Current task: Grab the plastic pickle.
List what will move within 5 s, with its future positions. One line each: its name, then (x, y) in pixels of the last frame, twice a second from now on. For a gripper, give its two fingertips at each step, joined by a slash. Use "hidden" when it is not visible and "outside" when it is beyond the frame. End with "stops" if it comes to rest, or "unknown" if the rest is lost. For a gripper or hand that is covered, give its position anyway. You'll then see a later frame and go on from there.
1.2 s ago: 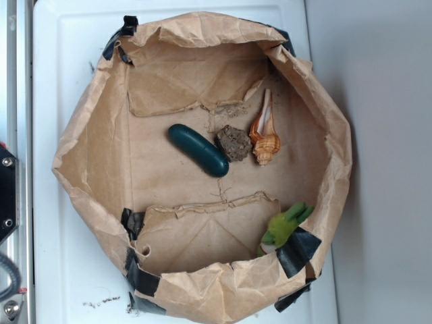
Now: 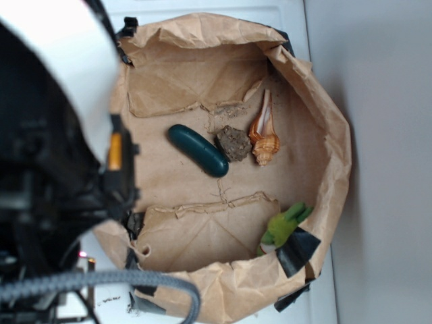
dark green plastic pickle: (198, 150) hidden hidden hidden hidden hidden (193, 153) (187, 153) (180, 154) stops
brown rock: (234, 143) hidden hidden hidden hidden hidden hidden hidden (274, 140) stops
orange spiral seashell: (265, 132) hidden hidden hidden hidden (298, 122) (283, 156) (275, 173) stops
black robot gripper: (78, 138)/(80, 240) (172, 119)/(164, 216) (228, 108)/(214, 200) (218, 108)/(204, 192) (227, 109)/(212, 186) (243, 111)/(225, 181) (243, 115)/(229, 179) (232, 112)/(209, 173) (216, 106)/(186, 165) (204, 107)/(181, 163) (192, 101)/(189, 157)

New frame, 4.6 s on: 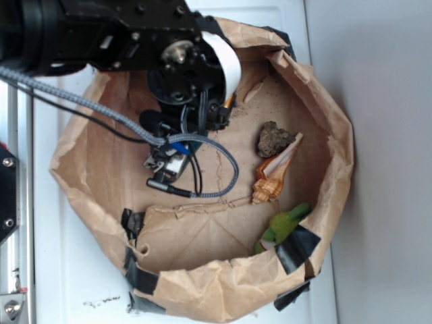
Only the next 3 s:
dark green plastic pickle: (180, 154) (180, 154) (180, 154) (180, 154) (187, 162) (190, 166) (188, 160)
black robot gripper: (201, 108)/(180, 163) (190, 100)/(192, 155) (181, 101)/(200, 157) (174, 118)/(201, 173) (183, 131)/(216, 182) (194, 140)/(222, 184) (201, 138)/(218, 176)

